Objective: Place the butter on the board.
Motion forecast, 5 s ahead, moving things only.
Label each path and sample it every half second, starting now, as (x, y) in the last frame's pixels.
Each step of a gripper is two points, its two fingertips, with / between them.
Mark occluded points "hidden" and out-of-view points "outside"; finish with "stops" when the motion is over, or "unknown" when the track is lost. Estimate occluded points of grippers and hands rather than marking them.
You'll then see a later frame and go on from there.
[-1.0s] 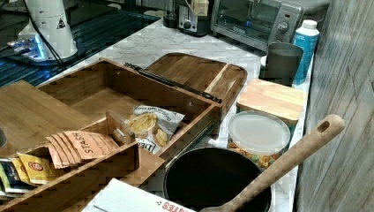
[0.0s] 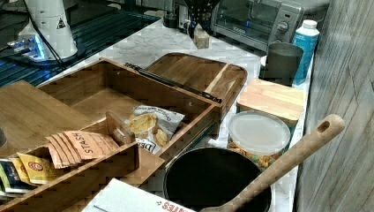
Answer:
stick of butter: (200, 37) (190, 49) (178, 60) stops
black robot gripper: (192, 37)/(207, 35) (183, 49)/(196, 47) (173, 60)/(185, 58) (173, 58)/(194, 56) (173, 56)/(200, 54) (174, 54)/(201, 53) (174, 53)/(202, 52) stops

